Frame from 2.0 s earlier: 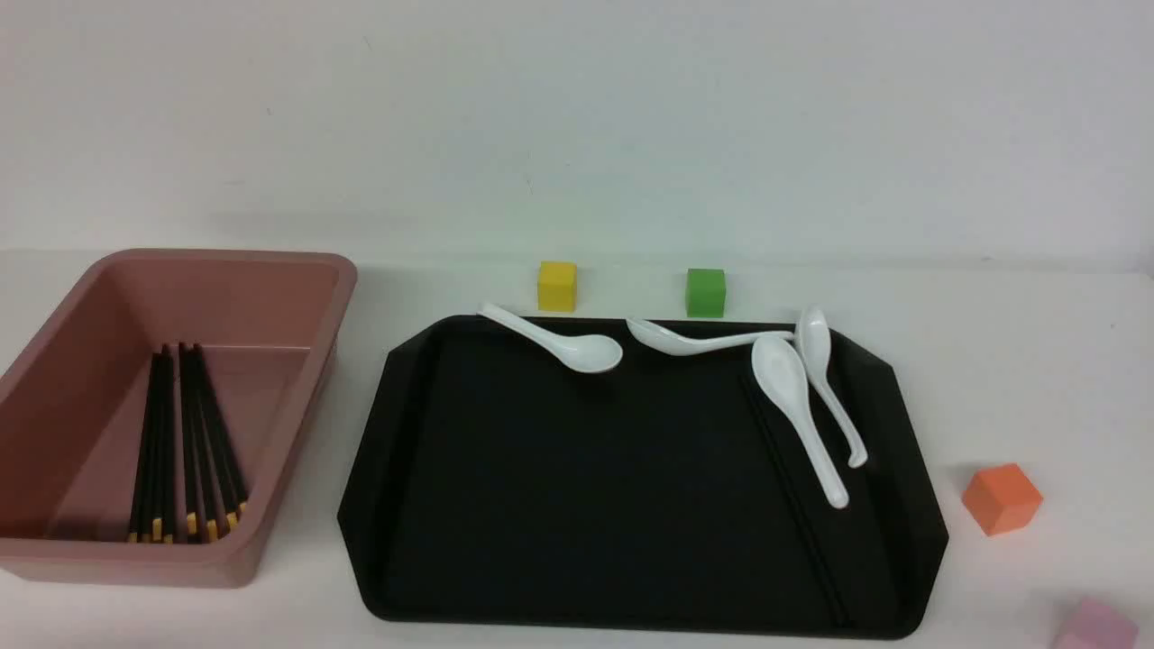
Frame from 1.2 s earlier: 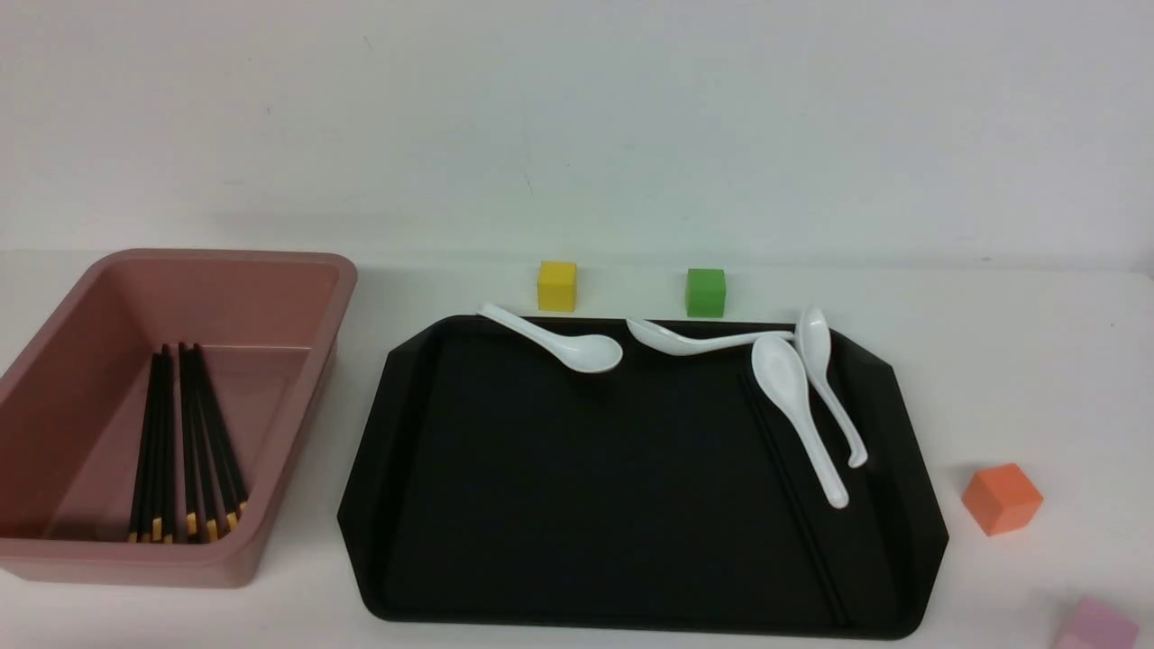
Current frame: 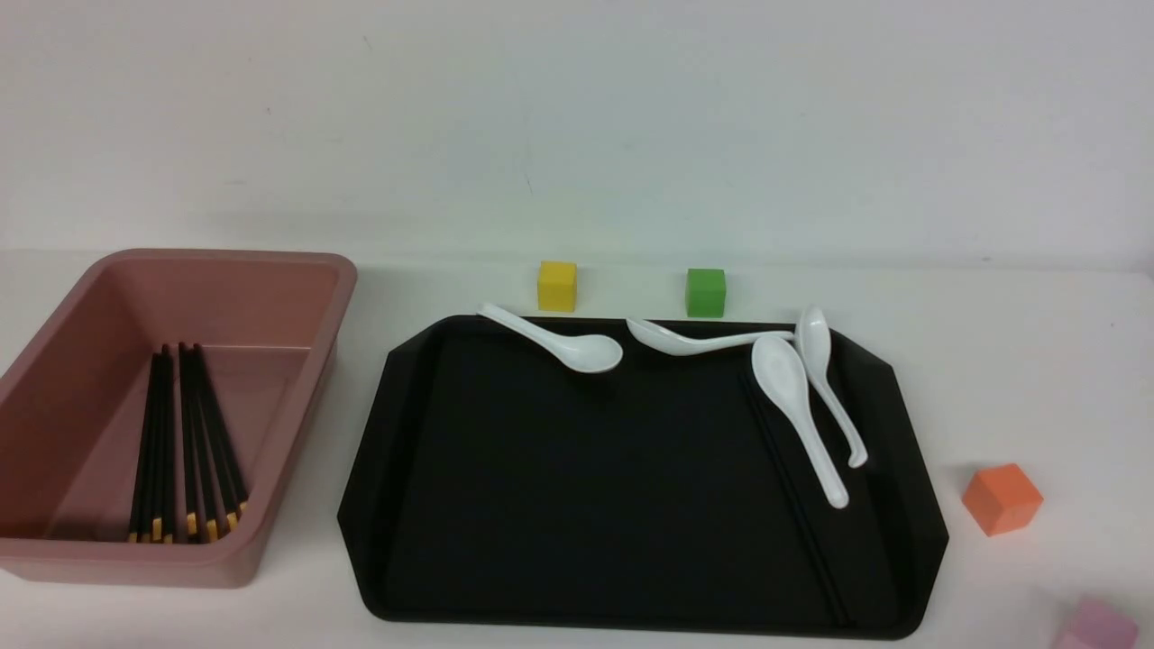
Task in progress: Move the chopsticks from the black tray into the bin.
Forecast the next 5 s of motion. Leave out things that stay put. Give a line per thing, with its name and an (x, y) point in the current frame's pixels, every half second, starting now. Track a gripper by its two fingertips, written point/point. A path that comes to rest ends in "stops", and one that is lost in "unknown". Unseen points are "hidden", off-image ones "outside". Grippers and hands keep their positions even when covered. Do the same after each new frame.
black chopsticks: (795, 498) (795, 498) (795, 498) (795, 498) (795, 498) (795, 498) (774, 489) (739, 474) (703, 460) (358, 288) (139, 253)
robot's right gripper: outside outside outside (1086, 574)/(1087, 574) (814, 553)/(816, 553) (810, 532)/(855, 521) (802, 565)/(843, 555) (819, 555)/(835, 552) (728, 510)/(744, 509) (446, 384)/(460, 387) (108, 376)/(129, 366)

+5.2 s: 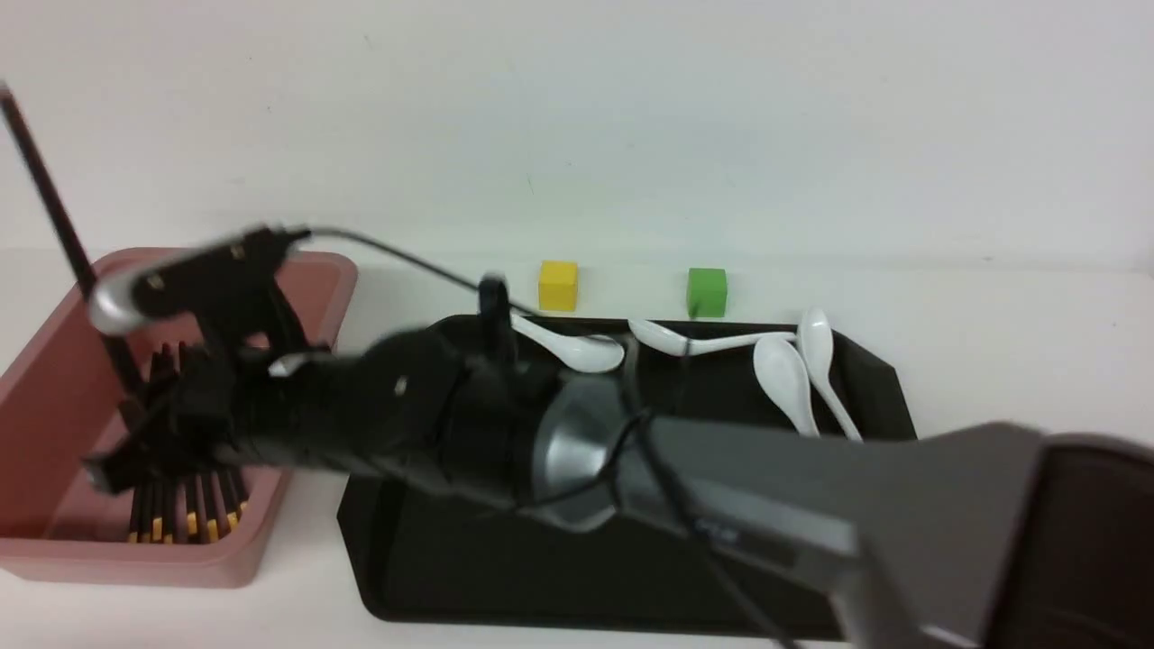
black chopsticks: (85, 276) (118, 332) (151, 388) (184, 443) stops
robot's right gripper: (135, 412)/(167, 398) (138, 451)/(177, 431) (484, 329)/(484, 329) (884, 255)/(886, 254) (1049, 416)/(1052, 414) (1005, 432)/(1009, 429) (991, 484)/(996, 480) (1129, 522)/(1139, 517) outside outside outside

